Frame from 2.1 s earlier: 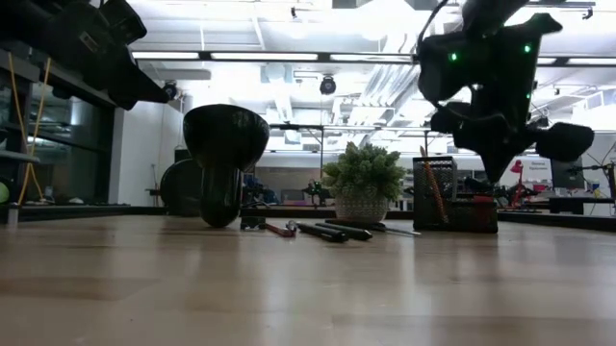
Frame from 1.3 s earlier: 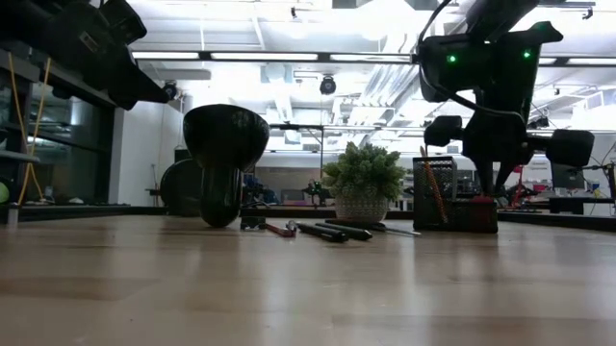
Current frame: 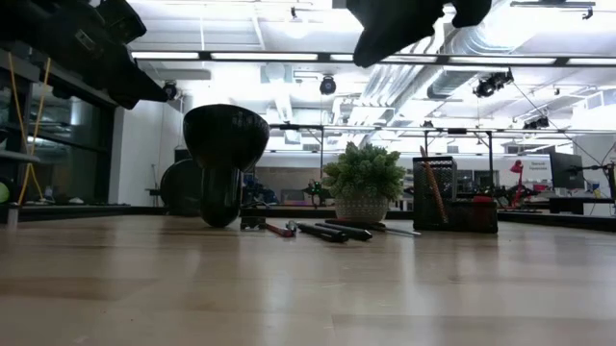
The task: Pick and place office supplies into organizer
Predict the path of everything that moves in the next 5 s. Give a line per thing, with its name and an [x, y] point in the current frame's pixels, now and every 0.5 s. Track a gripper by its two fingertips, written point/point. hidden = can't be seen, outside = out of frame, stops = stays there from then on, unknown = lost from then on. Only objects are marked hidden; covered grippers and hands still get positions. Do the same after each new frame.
robot's left gripper: [167, 85]/[167, 85] [166, 86]/[166, 86] [178, 99]/[178, 99] [184, 65]/[184, 65] [221, 83]/[221, 83] [249, 125]/[249, 125] [257, 155]/[257, 155] [248, 184]/[248, 184] [269, 186]/[252, 190] [261, 201]/[243, 203] [251, 209]/[234, 211]
robot's right gripper: [361, 66]/[355, 65] [359, 84]/[352, 85] [358, 106]/[351, 105] [364, 112]/[356, 111] [386, 125]/[377, 125] [430, 127]/[420, 128] [458, 83]/[449, 86] [464, 101]/[456, 103] [446, 119]/[440, 121] [441, 110]/[435, 112] [440, 109]/[435, 111]

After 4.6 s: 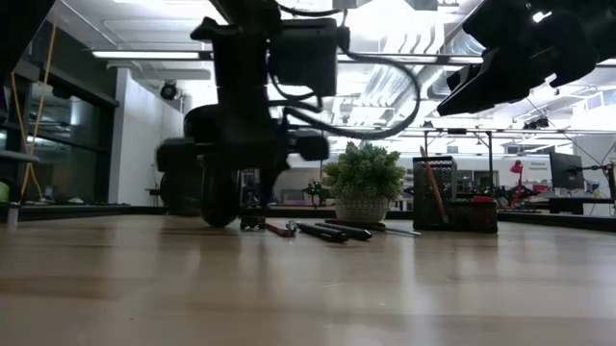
black binder clip: [252, 223] [252, 223] [252, 223] [245, 223] [235, 221] [254, 213] [341, 140] [439, 71] [479, 57] [479, 103] [481, 140]
robot's left gripper: [261, 205]/[243, 207] [250, 211]/[233, 212] [251, 215]/[233, 216] [246, 227]/[230, 227] [235, 228]/[235, 228] [269, 209]/[269, 209] [365, 111]/[365, 111] [459, 32]/[459, 32] [483, 6]/[483, 6] [486, 76]/[486, 76] [494, 99]/[494, 99]
robot's right gripper: [440, 109]/[435, 111] [439, 109]/[434, 111] [439, 109]/[434, 112] [439, 110]/[434, 112] [438, 110]/[433, 112] [438, 112]/[433, 114] [470, 128]/[463, 130] [508, 120]/[502, 121] [510, 124]/[509, 124] [506, 121]/[505, 121] [505, 120]/[505, 120]

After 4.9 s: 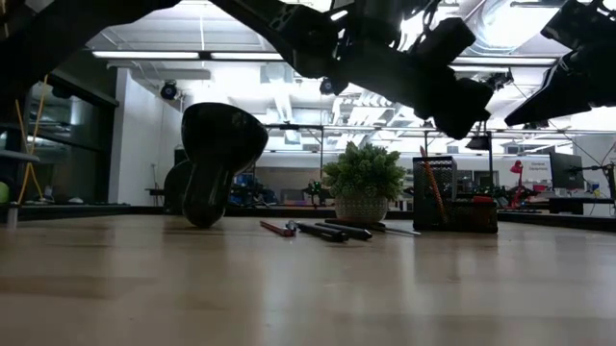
black binder clip: [479, 139] [489, 142] [478, 158] [478, 159] [478, 160] [478, 158] [477, 155] [474, 154] [476, 154] [480, 180] hidden
robot's left gripper: [489, 101]/[489, 101] [502, 104]/[502, 104] [493, 121]/[493, 121] [493, 125]/[493, 125] [494, 125]/[494, 125] [493, 124]/[493, 124] [488, 121]/[488, 121] [484, 120]/[484, 120] [489, 115]/[489, 115] [489, 146]/[490, 155] [487, 126]/[489, 138]

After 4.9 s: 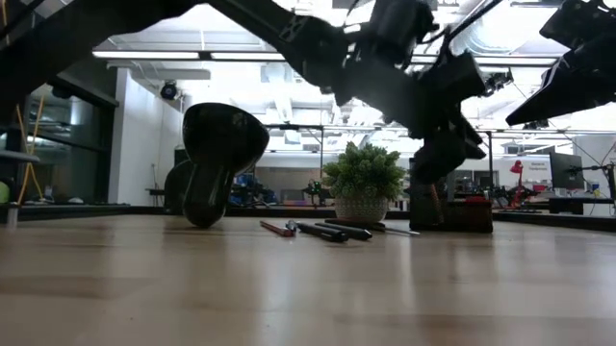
black desk lamp: [213, 162] [214, 162] [218, 163] [222, 164] [250, 180] [264, 187] stops
robot's left gripper: [484, 129]/[486, 141] [473, 126]/[471, 138] [427, 141]/[427, 142] [369, 142]/[369, 142] [323, 57]/[323, 57] [259, 11]/[259, 11] [191, 47]/[191, 48] [142, 62]/[143, 63] [147, 59]/[147, 60] stops
robot's right gripper: [507, 120]/[505, 120] [506, 117]/[504, 118] [483, 93]/[482, 95] [435, 105]/[437, 107] [417, 90]/[419, 93] [387, 102]/[389, 104] [353, 154]/[361, 153] [349, 177]/[365, 180] [349, 184]/[368, 187] [349, 189]/[367, 190] [356, 180]/[370, 179]

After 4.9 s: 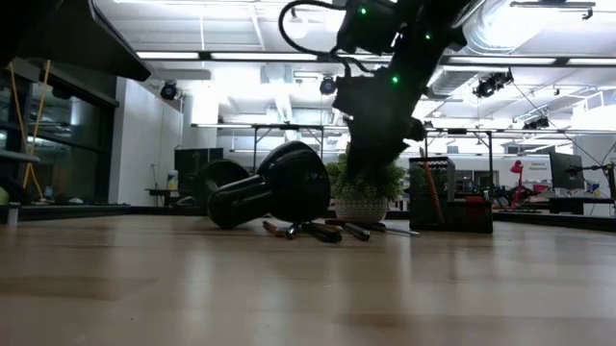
red and black scissors: [371, 227] [371, 227] [371, 227] [371, 227] [371, 227] [369, 226] [366, 225] [362, 223] [391, 224] [434, 229] [443, 230]
robot's right gripper: [350, 177]/[365, 178] [371, 190]/[379, 188] [381, 200]/[396, 196] [381, 223]/[401, 216] [386, 240]/[400, 235] [392, 252]/[410, 246] [396, 259]/[408, 256] [407, 257]/[409, 256] [431, 245]/[432, 244] [468, 221]/[468, 221] [429, 205]/[429, 205]

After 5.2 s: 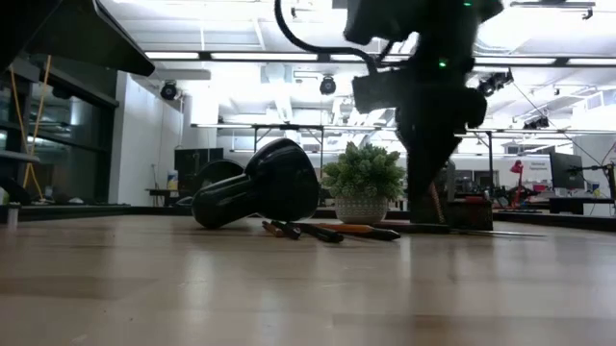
red and black scissors: [443, 230] [443, 230] [443, 230] [445, 230] [444, 225] [415, 179] [399, 88] [409, 120] [420, 152] [424, 165] [424, 165]
robot's right gripper: [415, 201]/[414, 200] [401, 208]/[395, 203] [396, 210]/[389, 208] [402, 243]/[395, 241] [406, 245]/[406, 245] [364, 187]/[364, 187] [364, 60]/[364, 59] [390, 69]/[391, 68] [397, 106]/[404, 105] [387, 99]/[400, 99] [380, 96]/[384, 104]

